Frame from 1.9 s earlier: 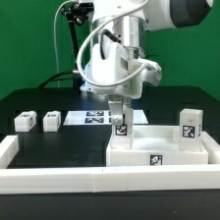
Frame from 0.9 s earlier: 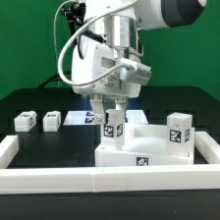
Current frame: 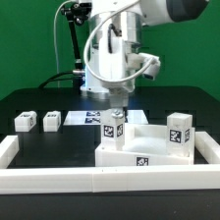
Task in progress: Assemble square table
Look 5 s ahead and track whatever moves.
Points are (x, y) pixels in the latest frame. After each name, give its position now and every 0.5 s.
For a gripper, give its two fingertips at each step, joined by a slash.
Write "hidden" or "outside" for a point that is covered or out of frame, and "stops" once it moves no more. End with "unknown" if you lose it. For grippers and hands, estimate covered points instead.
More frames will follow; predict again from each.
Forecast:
gripper: (119, 117)/(116, 118) (128, 113)/(124, 114) (142, 106)/(135, 107) (138, 110)/(131, 111) (153, 95)/(140, 94) (152, 97)/(140, 96) (163, 98)/(155, 95) (159, 100)/(151, 98) (162, 101)/(156, 98) (159, 109)/(154, 106) (163, 102)/(157, 97)

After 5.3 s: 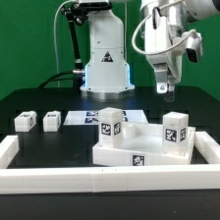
white square tabletop: (146, 146) (146, 146) (149, 147) (156, 146) stops
white table leg: (110, 128) (110, 128) (114, 130) (125, 132) (128, 132) stops
white table leg: (175, 134) (175, 134) (180, 134) (191, 130) (193, 130) stops
gripper: (169, 100)/(164, 94) (150, 121)/(146, 119) (143, 123)/(138, 122) (132, 121)/(135, 121) (127, 116)/(129, 114) (135, 114)/(139, 111) (140, 117)/(146, 115) (146, 114)/(153, 111) (144, 119)/(151, 117) (136, 121)/(144, 121) (125, 116)/(140, 115)

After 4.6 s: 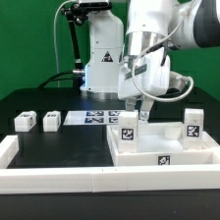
gripper: (132, 121)/(142, 121) (125, 116)/(140, 114) (118, 119)/(140, 120) (110, 121)/(137, 122) (104, 122)/(136, 122) (92, 125)/(126, 126) (86, 128)/(122, 129) (85, 129)/(121, 131) (78, 130)/(113, 132) (80, 133)/(115, 133) (81, 133)/(116, 134)

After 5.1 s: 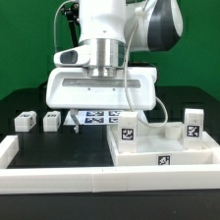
white square tabletop: (157, 145) (155, 145) (148, 146) (140, 147) (129, 146) (122, 143) (123, 140) (120, 139) (117, 140) (114, 142) (107, 143)
white table leg: (128, 132) (126, 132) (118, 133) (108, 134) (99, 133) (110, 132) (130, 129) (141, 125) (148, 123) (153, 121) (145, 119)
white table leg: (193, 130) (191, 129) (183, 130) (175, 132) (164, 130) (163, 123) (164, 116) (155, 111) (137, 109) (116, 109) (103, 112)
gripper: (83, 133)/(117, 134) (79, 138)/(113, 139) (94, 139)/(101, 140) (96, 139)/(99, 140) (81, 140)/(84, 140) (76, 142)/(79, 142) (86, 143)/(89, 143) (94, 145)/(95, 144) (105, 149)/(105, 149) (118, 151)/(116, 151) (128, 152)/(125, 152)

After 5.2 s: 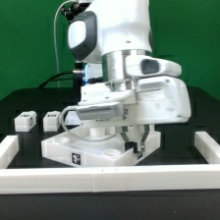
white square tabletop: (104, 144) (111, 145) (118, 146) (126, 147) (150, 147) (154, 149) (154, 151) stops
white table leg: (142, 119) (146, 120) (150, 120) (154, 121) (171, 121) (173, 122) stops
white table leg: (97, 113) (97, 116) (97, 118) (96, 121) (114, 122) (116, 123) stops
gripper: (132, 152)/(128, 152) (138, 151)/(133, 152) (169, 149)/(164, 149) (169, 149)/(164, 150) (192, 147)/(188, 147) (199, 149)/(195, 149) (200, 152)/(192, 152) (198, 155)/(164, 154) (211, 131)/(171, 130) (184, 135)/(146, 132) (183, 134)/(143, 131)

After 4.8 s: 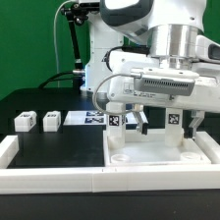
gripper: (186, 137)/(147, 134) (173, 113)/(131, 109) (170, 101)/(126, 99) (154, 96)/(121, 100) (151, 93)/(140, 99) (136, 89)/(145, 95) (116, 85)/(150, 87) (118, 87)/(158, 85) (93, 88)/(130, 85) (73, 92)/(109, 89) (58, 94)/(92, 93)

